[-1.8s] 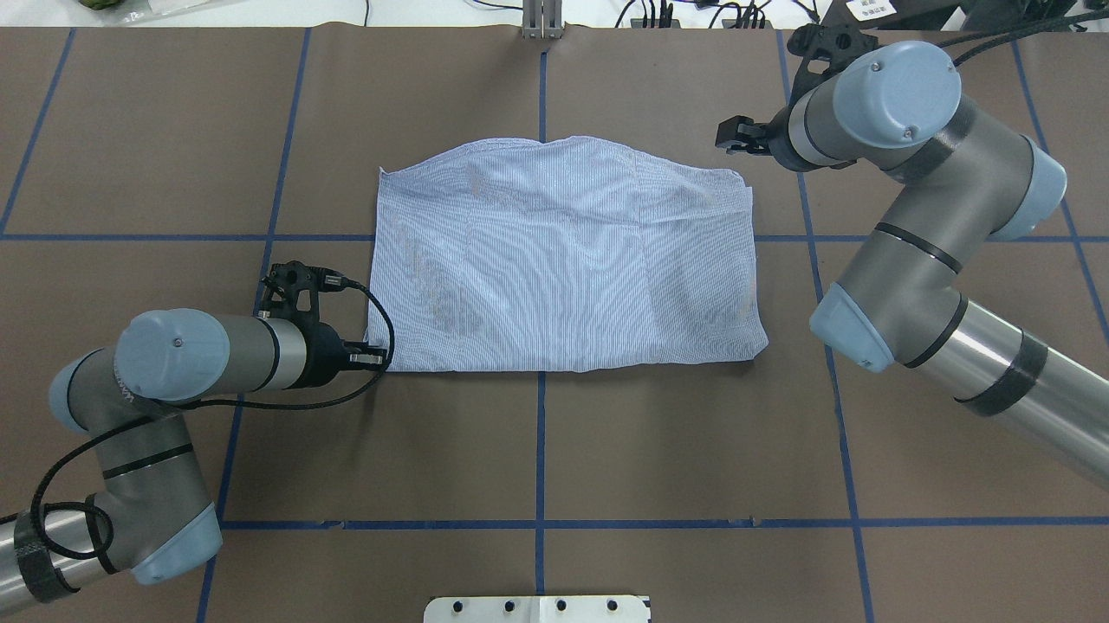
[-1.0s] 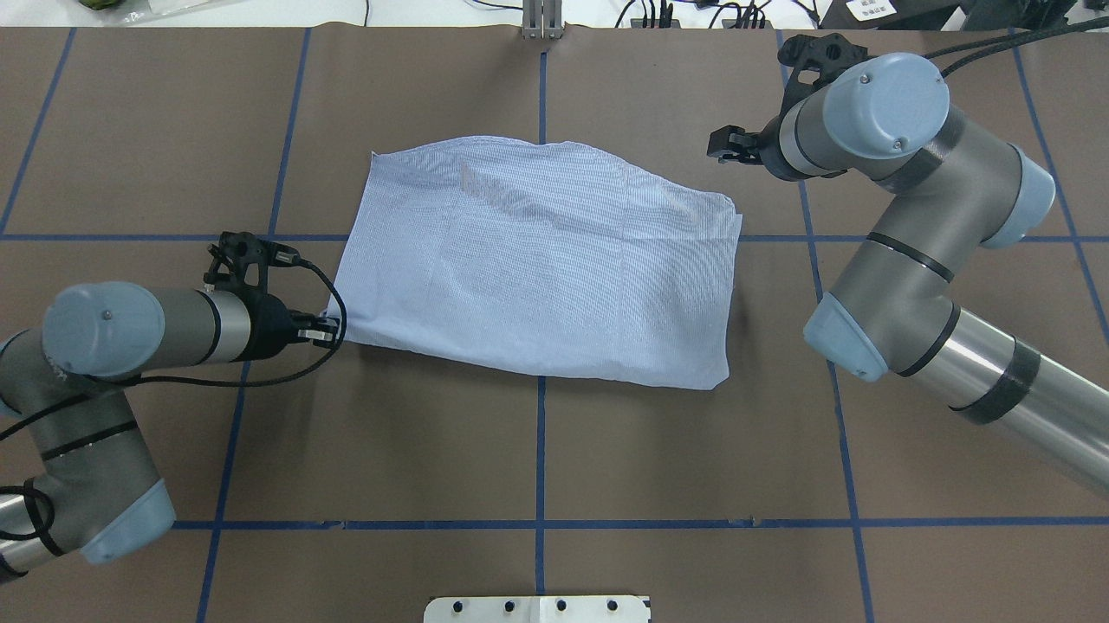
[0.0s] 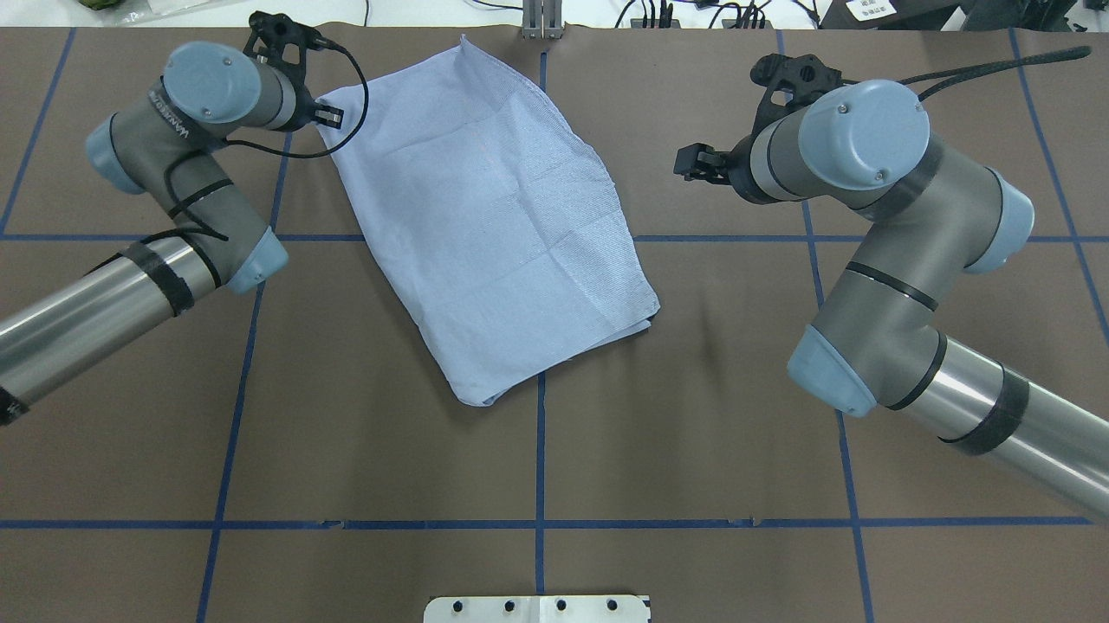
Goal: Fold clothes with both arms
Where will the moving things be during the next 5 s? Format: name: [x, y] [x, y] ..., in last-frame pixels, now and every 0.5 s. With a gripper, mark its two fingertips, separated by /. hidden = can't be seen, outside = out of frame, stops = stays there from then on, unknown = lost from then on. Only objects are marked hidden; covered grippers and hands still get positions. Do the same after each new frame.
light blue striped shirt: [485, 220] [475, 214] [465, 208] [454, 203] stops
robot's left gripper: [318, 116]/[318, 116] [299, 85]/[308, 89] [264, 83]/[314, 107] [255, 87]/[310, 113] [256, 89]/[310, 115] [256, 91]/[311, 116] [256, 91]/[311, 117] [258, 90]/[312, 115] [281, 113]/[335, 131] [331, 238]/[385, 239] [371, 353]/[422, 340]
robot's right gripper: [690, 173]/[755, 188] [663, 191]/[728, 210] [627, 233]/[687, 264] [587, 271]/[640, 310] [584, 291]/[631, 326] [592, 295]/[627, 325] [593, 297]/[621, 322] [607, 309]/[607, 310] [599, 303]/[600, 303] stops

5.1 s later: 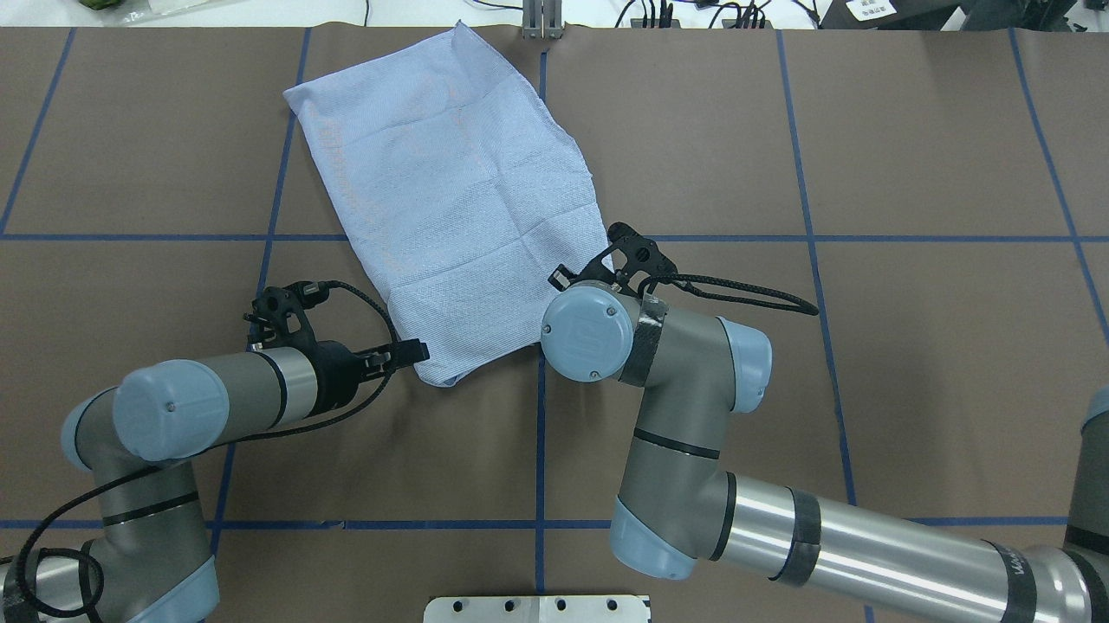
light blue striped shirt: [454, 202] [454, 202] [454, 202] [469, 219] [499, 275] [527, 356] [532, 380] [527, 353] [518, 322] [512, 311] [509, 303]
robot's left gripper: [378, 366]/[427, 351] [412, 376]/[445, 365] [429, 373]/[454, 364] [450, 368]/[451, 368] [494, 420]/[494, 420] [458, 484]/[459, 483] [436, 502]/[437, 502] [459, 438]/[460, 438] [438, 322]/[439, 322] [415, 232]/[416, 232] [426, 214]/[427, 214]
robot's right gripper: [595, 298]/[596, 298] [596, 297]/[596, 297] [596, 297]/[597, 297] [611, 304]/[611, 304] [621, 395]/[621, 395] [637, 504]/[637, 505] [660, 501]/[661, 501] [646, 403]/[647, 403] [642, 313]/[642, 313] [612, 249]/[613, 249] [586, 216]/[587, 217]

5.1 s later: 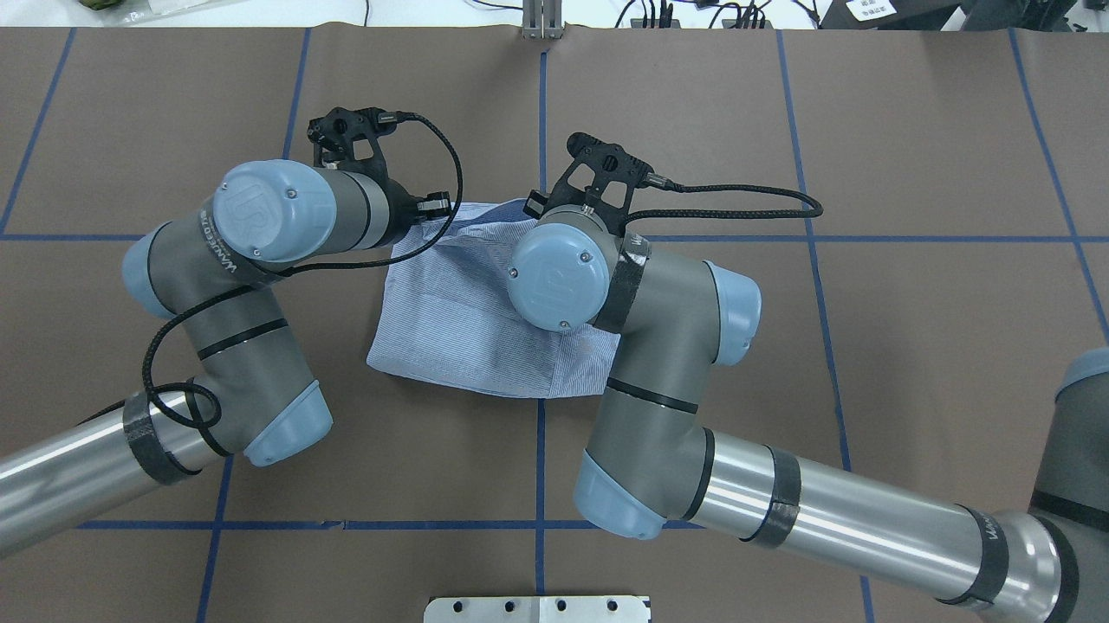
robot's left gripper: [428, 212]/[429, 212] [424, 207]/[424, 207] [423, 204]/[424, 204] [373, 175]/[424, 184] [326, 159]/[382, 179] [206, 148]/[257, 179] [3, 148]/[53, 190] outside outside outside outside
robot's right gripper: [583, 212]/[583, 213] [588, 210]/[589, 210] [591, 211]/[591, 212] [562, 177]/[593, 192] [519, 202]/[580, 225] [584, 199]/[651, 211] [781, 155]/[857, 151] [1040, 142]/outside outside outside outside

